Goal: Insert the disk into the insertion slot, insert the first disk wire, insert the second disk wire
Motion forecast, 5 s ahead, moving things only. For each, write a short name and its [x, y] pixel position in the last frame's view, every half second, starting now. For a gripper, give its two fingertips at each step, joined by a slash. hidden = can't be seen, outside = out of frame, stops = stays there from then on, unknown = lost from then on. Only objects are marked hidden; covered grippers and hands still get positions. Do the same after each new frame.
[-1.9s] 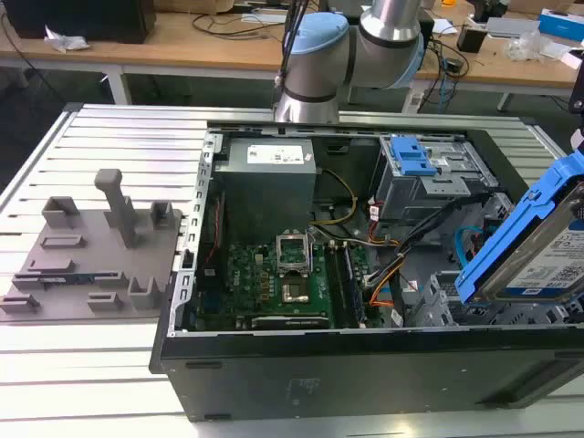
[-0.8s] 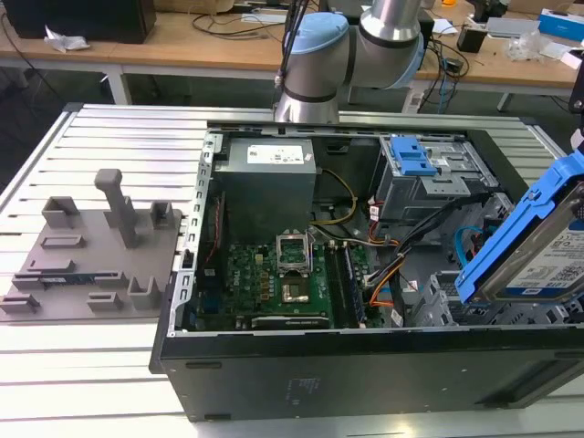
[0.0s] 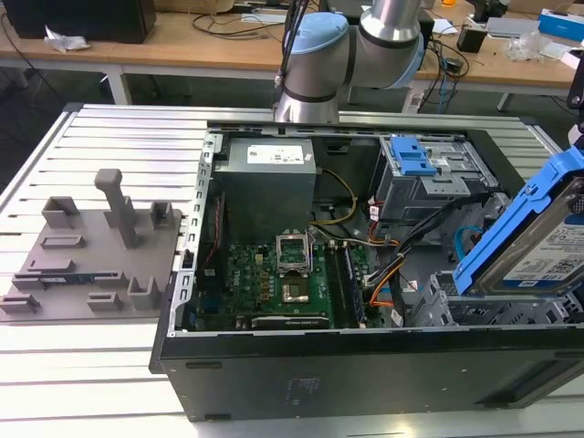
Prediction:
hard disk in blue caddy: [568, 224] [568, 222] [572, 222] [574, 222] [575, 221] [571, 218] [568, 215] [564, 213] [559, 210] [555, 210] [553, 212]
gripper: [562, 183]/[582, 211] [562, 182]/[582, 210] [566, 183]/outside [568, 183]/outside [568, 183]/outside [568, 183]/outside [562, 176]/[582, 203] [555, 172]/[574, 198] [548, 169]/[567, 194] [545, 169]/[563, 194] [542, 170]/[560, 195]

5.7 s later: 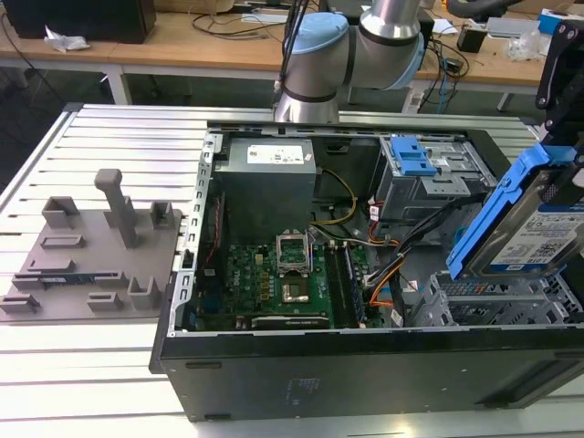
hard disk in blue caddy: [548, 214] [544, 218] [541, 221] [538, 224] [536, 226] [533, 229] [531, 232] [528, 237] [524, 242] [516, 249] [506, 261]
gripper: [537, 176]/[554, 201] [534, 180]/[551, 205] [531, 185]/[547, 210] [527, 189]/[543, 213] [525, 191]/[541, 216] [523, 194]/[539, 219] [522, 197]/[537, 222] [519, 202]/[534, 226] [515, 207]/[530, 232] [509, 216]/[523, 240] [504, 224]/[517, 248]

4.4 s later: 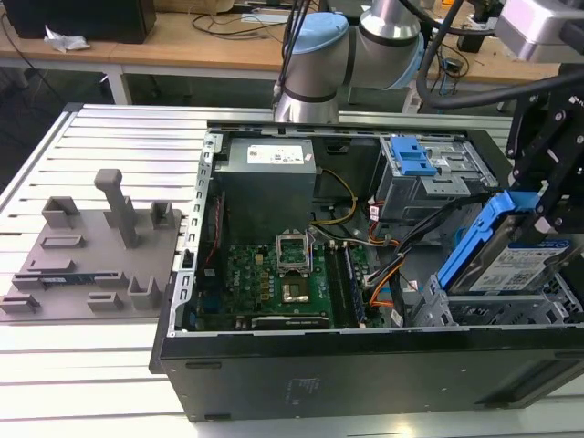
hard disk in blue caddy: [517, 248] [512, 255] [485, 288] [467, 310] [462, 315] stops
gripper: [511, 214]/[525, 238] [504, 223]/[518, 247] [498, 232]/[511, 256] [495, 227]/[514, 264] [495, 228]/[513, 264] [494, 228]/[513, 264] [494, 228]/[513, 264] [494, 228]/[513, 263] [493, 227]/[513, 262] [489, 224]/[511, 252] [479, 221]/[497, 248]

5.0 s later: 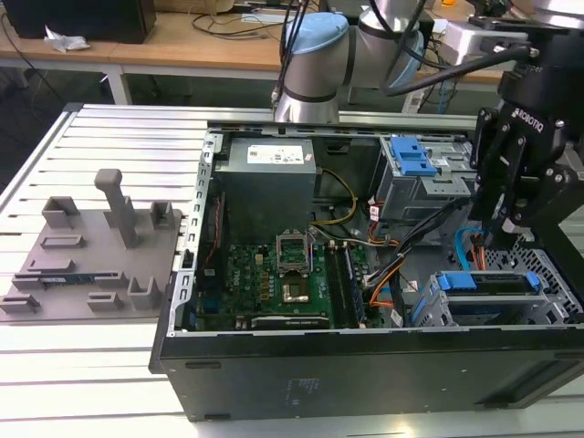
gripper: [479, 221]/[497, 248] [470, 206]/[487, 230] [494, 205]/[513, 226] [502, 202]/[522, 222] [495, 192]/[513, 209] [490, 198]/[507, 215] [487, 203]/[503, 220] [489, 210]/[499, 220] stops

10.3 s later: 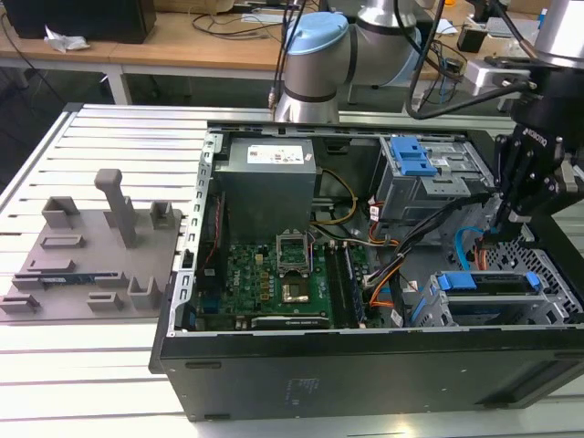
gripper: [504, 231]/[507, 235] [507, 237]/[510, 241] [508, 238]/[511, 242] [501, 232]/[504, 236] [498, 229]/[501, 234] [499, 231]/[502, 235] [500, 231]/[502, 236] [504, 239]/[507, 244] [507, 245]/[510, 250] stops

